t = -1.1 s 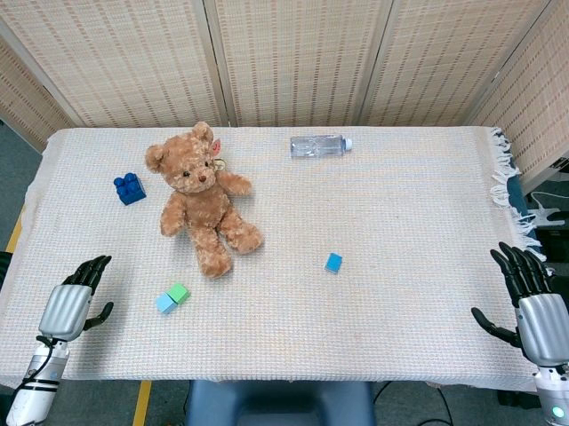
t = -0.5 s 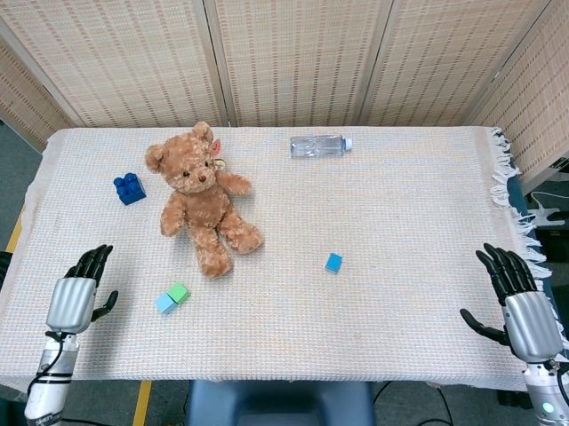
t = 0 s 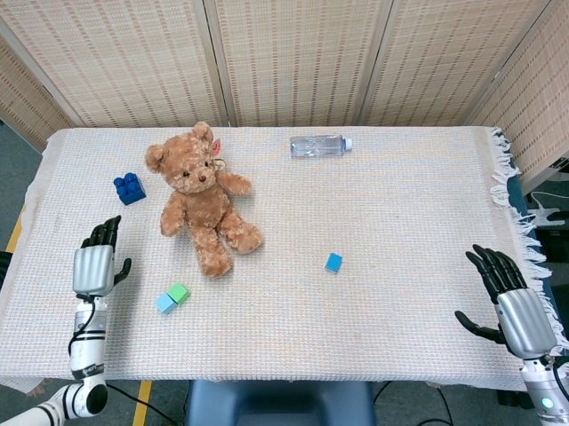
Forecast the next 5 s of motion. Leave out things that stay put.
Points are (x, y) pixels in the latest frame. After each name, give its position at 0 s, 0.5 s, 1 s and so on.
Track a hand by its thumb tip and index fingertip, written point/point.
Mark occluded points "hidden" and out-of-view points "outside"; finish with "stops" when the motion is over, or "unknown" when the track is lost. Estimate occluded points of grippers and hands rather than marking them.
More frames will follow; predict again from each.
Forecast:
left robot hand: (129, 259)/(120, 216) (137, 243)/(126, 204) (148, 237)/(137, 204) (160, 235)/(149, 203) (176, 240)/(163, 204) (180, 236)/(166, 204) (173, 232)/(164, 207) (173, 235)/(164, 212) stops

